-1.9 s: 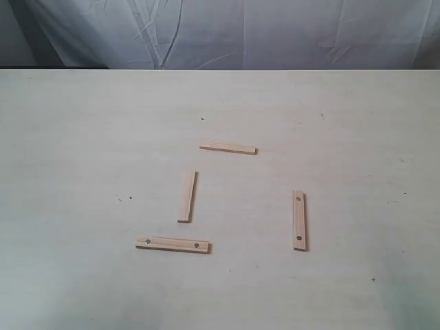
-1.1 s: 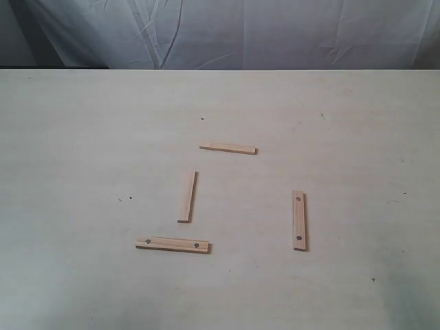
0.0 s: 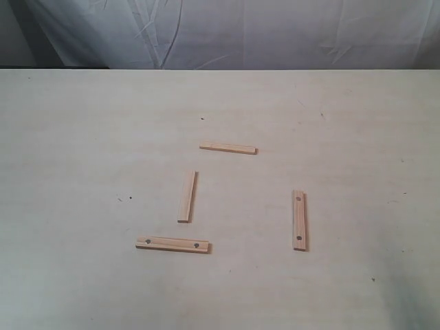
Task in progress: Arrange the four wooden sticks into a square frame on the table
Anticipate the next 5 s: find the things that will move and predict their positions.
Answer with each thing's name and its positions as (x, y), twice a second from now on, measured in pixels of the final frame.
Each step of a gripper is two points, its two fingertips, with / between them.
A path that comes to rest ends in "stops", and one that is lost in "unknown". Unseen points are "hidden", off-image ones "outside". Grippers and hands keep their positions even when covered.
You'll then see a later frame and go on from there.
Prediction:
plain wooden stick: (187, 197) (187, 197) (187, 197) (187, 197) (187, 197) (187, 197) (187, 197) (188, 179) (196, 146) (203, 150) (204, 152)
robot's left gripper: outside outside outside outside (154, 173)/(154, 173) (181, 179)/(188, 180) (176, 195)/(197, 198) (180, 198)/(193, 200) (195, 127)/(207, 130) (200, 156)/(211, 159) (201, 152)/(212, 155)

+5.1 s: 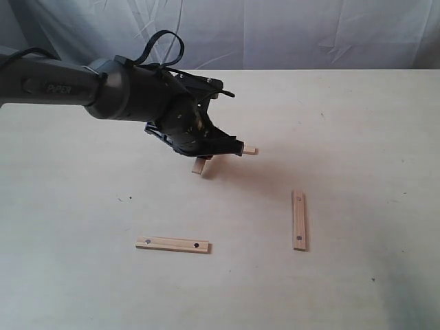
wooden stick with two dots: (299, 220) (299, 220) (299, 220) (299, 220) (299, 220) (299, 220) (297, 219) (283, 196) (253, 141) (242, 147) (245, 157)
robot's left gripper: (200, 152)/(213, 155) (195, 136)/(207, 139) (192, 145)/(192, 145) (190, 164)/(190, 164) (273, 202)/(273, 202) (292, 216)/(309, 222) (284, 209)/(313, 220) (286, 215)/(300, 220) (253, 134)/(266, 135) (235, 151)/(248, 153) (240, 156)/(254, 157)

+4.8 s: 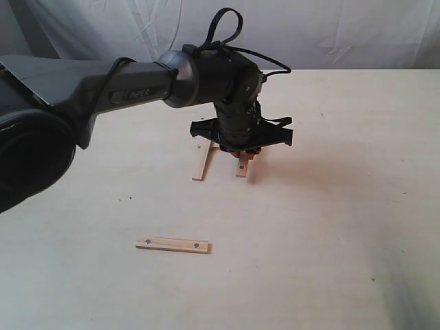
wooden stick with two dots: (173, 245) (173, 245) (173, 245) (173, 245) (173, 245) (173, 245) (173, 245) (173, 245) (173, 245) (173, 245) (189, 217)
robot's left gripper: (240, 155)/(252, 156) (237, 154)/(252, 156) (235, 138)/(237, 139) (216, 125)/(216, 126) (179, 164)/(180, 164) (177, 231)/(177, 232) (172, 221)/(172, 221) (157, 228)/(157, 229) (162, 247)/(162, 248) (171, 229)/(165, 249) (176, 232)/(169, 258)

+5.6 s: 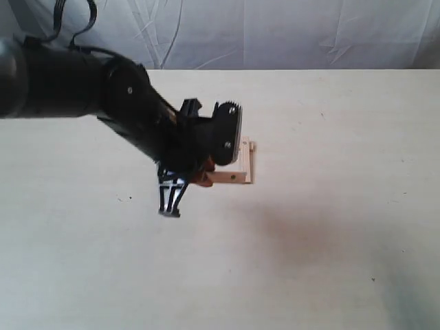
wooden stick with two dots: (212, 176) (215, 173) (218, 170) (220, 167) (221, 169) stops
robot's left gripper: (205, 184)/(202, 199) (234, 158)/(231, 170) (222, 156)/(220, 168) (221, 163)/(219, 175) (225, 162)/(223, 174) (225, 158)/(222, 178) (219, 146)/(219, 147) (145, 120)/(145, 120) (57, 139)/(57, 139) outside outside

